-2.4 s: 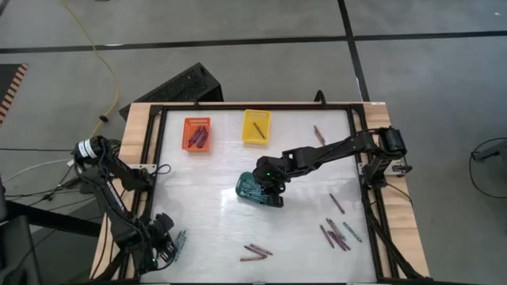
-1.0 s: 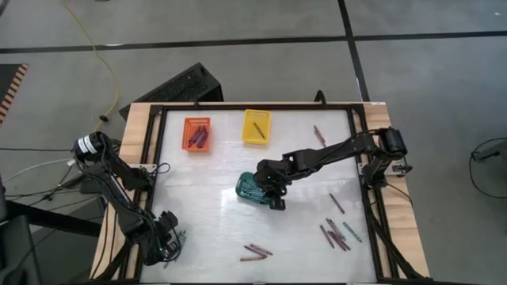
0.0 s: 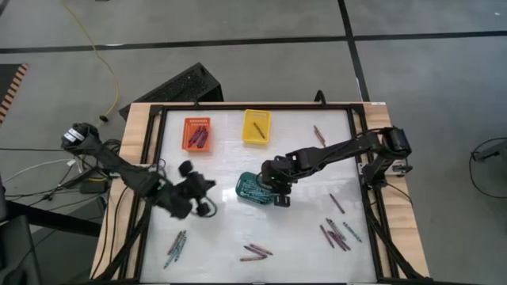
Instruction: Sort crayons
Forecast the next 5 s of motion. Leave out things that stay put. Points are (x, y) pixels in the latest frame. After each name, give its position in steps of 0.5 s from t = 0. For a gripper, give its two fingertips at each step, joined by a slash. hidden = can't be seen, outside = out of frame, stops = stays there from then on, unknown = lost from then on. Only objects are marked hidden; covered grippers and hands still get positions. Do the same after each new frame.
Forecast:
brown crayon: (319, 134) (319, 134) (319, 134) hidden hidden hidden hidden hidden (312, 131) (276, 128) (258, 124)
left gripper: (215, 182)/(214, 184) (242, 145)/(241, 147) (257, 123)/(256, 126) (252, 117)/(251, 119) (250, 115)/(250, 118) (251, 122)/(253, 126) (252, 133)/(253, 140) (253, 145)/(253, 155) (251, 159)/(250, 172) (246, 185)/(242, 198) (238, 200)/(233, 213)
right gripper: (264, 179)/(266, 190) (284, 180)/(286, 192) (287, 174)/(289, 186) (304, 149)/(301, 158) (316, 134)/(311, 140) (321, 133)/(315, 137) (321, 132)/(316, 136) (320, 131)/(316, 134) (315, 131)/(312, 133) (280, 129)/(278, 132) (262, 125)/(260, 128)

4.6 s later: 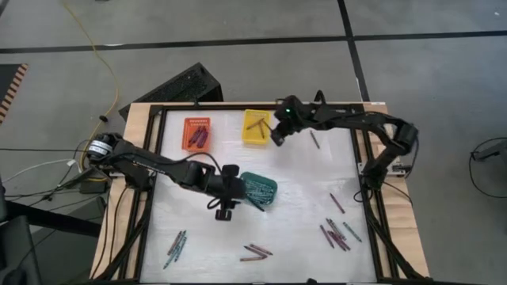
brown crayon: (269, 127) (256, 123) (257, 122) (254, 130) (252, 134) (252, 134) (252, 135) (252, 135) (252, 135) (252, 135) hidden
brown crayon: (314, 140) (314, 140) (314, 140) (314, 140) (314, 140) (314, 140) (313, 140) (312, 139) (311, 139) (304, 136) (297, 149)
left gripper: (245, 190)/(240, 203) (236, 203)/(231, 215) (234, 204)/(229, 217) (234, 204)/(229, 217) (234, 204)/(229, 217) (234, 204)/(230, 216) (236, 202)/(232, 215) (239, 199)/(236, 212) (242, 196)/(239, 210) (270, 169)/(267, 183) (281, 149)/(283, 160)
right gripper: (273, 129)/(271, 131) (259, 124)/(257, 127) (260, 123)/(257, 125) (262, 122)/(256, 128) (278, 124)/(271, 131) (304, 128)/(296, 135) (314, 132)/(307, 137) (313, 135)/(308, 139) (312, 138)/(309, 140) (306, 136)/(304, 139) (295, 148)/(296, 152)

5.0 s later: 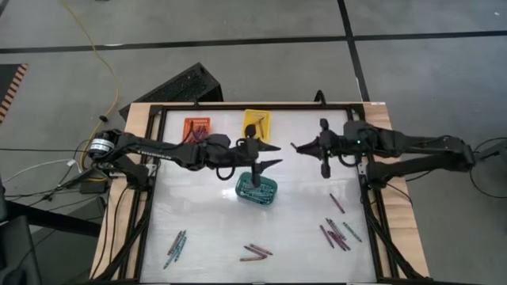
brown crayon: (297, 149) (286, 158) (283, 158) (280, 152) (276, 142) hidden hidden hidden hidden (258, 131) (258, 131)
left gripper: (281, 149)/(283, 160) (285, 150)/(286, 161) (287, 157)/(286, 160) (284, 150)/(283, 153) (269, 130)/(268, 134) (254, 120)/(252, 123) (258, 125)/(254, 128) (265, 132)/(260, 139) (267, 163)/(265, 174) (257, 204)/(252, 216) (252, 209)/(246, 221)
right gripper: (295, 148)/(296, 152) (284, 157)/(284, 161) (279, 158)/(280, 162) (281, 151)/(282, 157) (290, 152)/(289, 160) (300, 173)/(299, 183) (310, 189)/(311, 198) (325, 196)/(326, 205) (336, 199)/(331, 206) (340, 201)/(333, 206) (339, 202)/(334, 206)

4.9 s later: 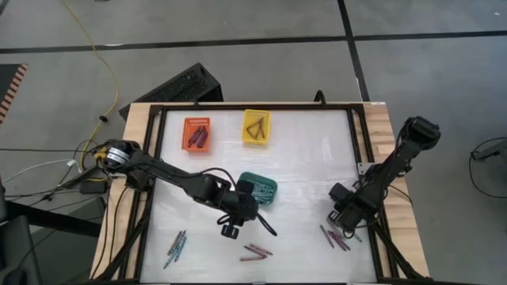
purple crayon: hidden hidden hidden (324, 202) (313, 198) (302, 195) (295, 190) (290, 184) (284, 176) (281, 166) (265, 166)
left gripper: (252, 209)/(246, 221) (252, 209)/(246, 221) (253, 209)/(248, 221) (259, 204)/(255, 217) (266, 201)/(260, 214) (272, 198)/(266, 210) (265, 183)/(262, 194) (251, 161)/(251, 170) (242, 162)/(242, 170) (243, 159)/(243, 169) (243, 153)/(243, 163)
right gripper: (339, 202)/(334, 206) (338, 203)/(335, 205) (335, 202)/(333, 205) (325, 200)/(324, 204) (314, 197)/(314, 201) (304, 194)/(303, 198) (296, 190)/(296, 193) (291, 184)/(291, 188) (284, 176)/(285, 180) (280, 166)/(281, 170) (264, 165)/(265, 169)

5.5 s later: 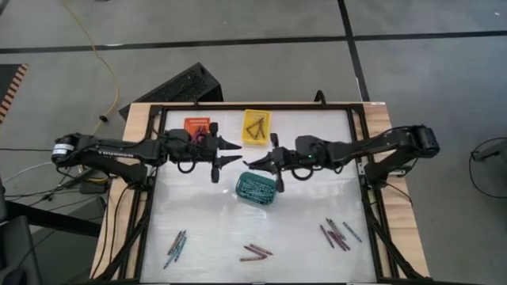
purple crayon: (248, 165) (243, 162) (244, 152) (242, 150) (242, 151) (242, 151) (242, 151) (242, 151) (236, 150) (203, 143) hidden
left gripper: (242, 147)/(242, 157) (239, 141)/(239, 150) (242, 149)/(238, 158) (240, 141)/(240, 150) (245, 143)/(244, 152) (250, 146)/(248, 154) (250, 144)/(248, 154) (246, 145)/(245, 152) (239, 147)/(238, 149) (204, 140)/(203, 141) (189, 131)/(186, 132)
right gripper: (248, 164)/(249, 168) (242, 162)/(243, 165) (243, 151)/(244, 155) (242, 149)/(243, 154) (242, 150)/(243, 154) (242, 150)/(243, 154) (242, 150)/(243, 154) (243, 151)/(243, 155) (245, 151)/(245, 156) (252, 149)/(251, 158) (259, 156)/(258, 167)

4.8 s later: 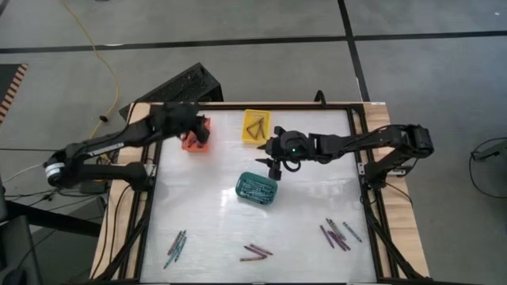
purple crayon: (184, 139) hidden (194, 137) stops
purple crayon: (326, 236) (326, 236) (326, 236) (326, 236) (326, 236) (326, 236) hidden hidden hidden hidden (292, 237)
left gripper: (184, 135)/(181, 137) (193, 130)/(190, 132) (196, 133)/(191, 136) (202, 132)/(194, 138) (217, 146)/(209, 153) (233, 179)/(228, 187) (229, 198)/(230, 207) (230, 205)/(230, 215) (230, 210)/(230, 219) stops
right gripper: (257, 148)/(255, 160) (264, 161)/(263, 172) (271, 165)/(270, 177) (280, 181)/(280, 193) (294, 202)/(297, 213) (310, 212)/(313, 222) (317, 221)/(317, 229) (321, 228)/(319, 232) (320, 233)/(317, 235) (308, 233)/(305, 235) (290, 231)/(288, 234)

